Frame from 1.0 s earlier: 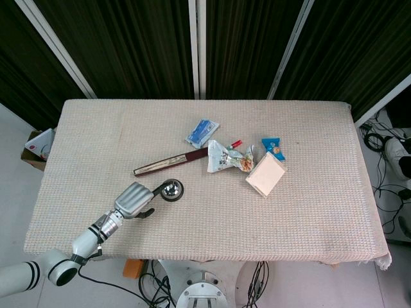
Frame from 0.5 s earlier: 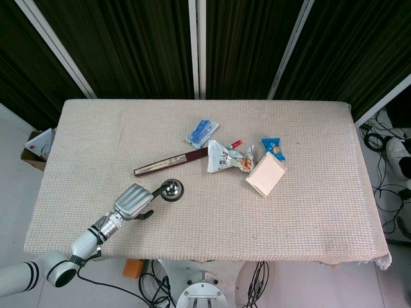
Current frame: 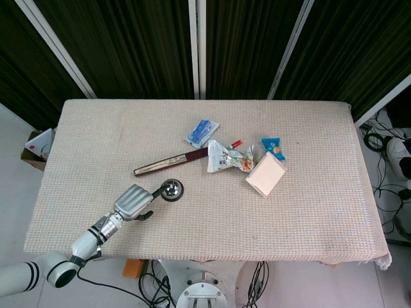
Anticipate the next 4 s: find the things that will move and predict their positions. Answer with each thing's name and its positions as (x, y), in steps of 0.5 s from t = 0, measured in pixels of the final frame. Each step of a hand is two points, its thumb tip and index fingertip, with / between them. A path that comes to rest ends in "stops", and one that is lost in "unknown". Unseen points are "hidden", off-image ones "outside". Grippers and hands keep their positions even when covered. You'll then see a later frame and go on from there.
left robot hand: (152, 212)/(170, 185) (152, 212)/(170, 185) (153, 210)/(171, 184) (150, 214)/(168, 187) (149, 214)/(167, 187) (153, 210)/(171, 184) (153, 212)/(171, 187) (152, 213)/(170, 187) (118, 203)/(126, 172)

